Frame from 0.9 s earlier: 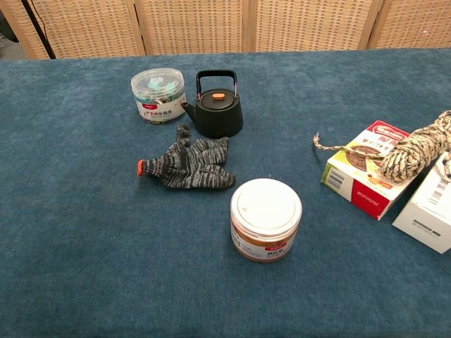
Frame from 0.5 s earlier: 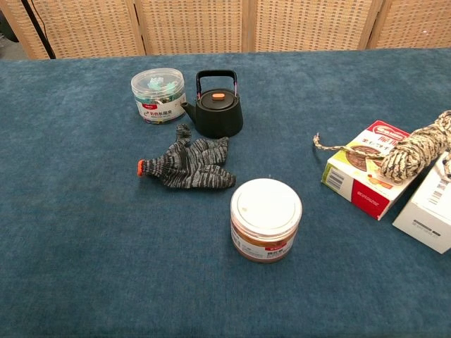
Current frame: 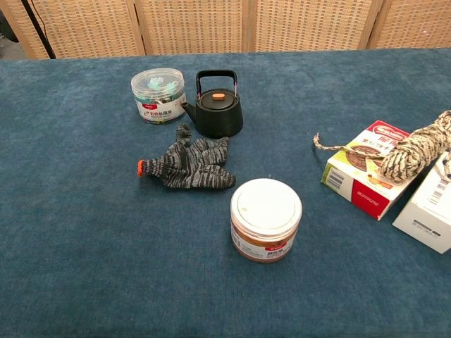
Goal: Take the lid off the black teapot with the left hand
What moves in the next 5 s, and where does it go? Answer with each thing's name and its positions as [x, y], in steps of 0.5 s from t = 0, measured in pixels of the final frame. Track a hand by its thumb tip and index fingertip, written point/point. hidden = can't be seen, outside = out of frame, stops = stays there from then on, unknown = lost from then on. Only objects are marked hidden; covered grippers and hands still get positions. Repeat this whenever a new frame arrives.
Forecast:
black teapot lid with orange knob: [218, 99] [218, 99] [218, 99] [218, 99] [218, 99] [218, 99] [218, 100] [217, 98] [209, 89] [164, 95] [133, 113]
left robot hand: outside [30, 66]/[39, 0] [155, 69]/[177, 42] [189, 81]/[202, 68] [204, 95]/[214, 85] [211, 100]/[219, 89] [213, 105]/[220, 92] [212, 103]/[218, 91] [203, 93]/[209, 80] [156, 100]/[165, 86] [124, 118]/[132, 104]

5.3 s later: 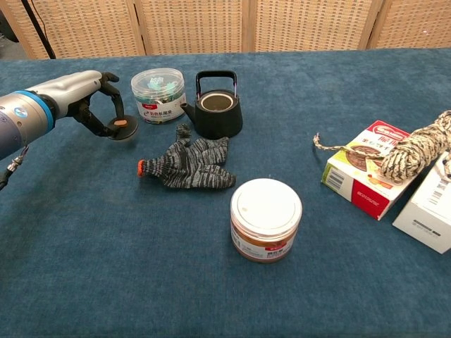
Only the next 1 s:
black teapot lid with orange knob: [122, 127] [124, 137] [124, 138]
left robot hand: [113, 132]/[121, 119] [109, 146]/[121, 83] [25, 107]/[24, 13]

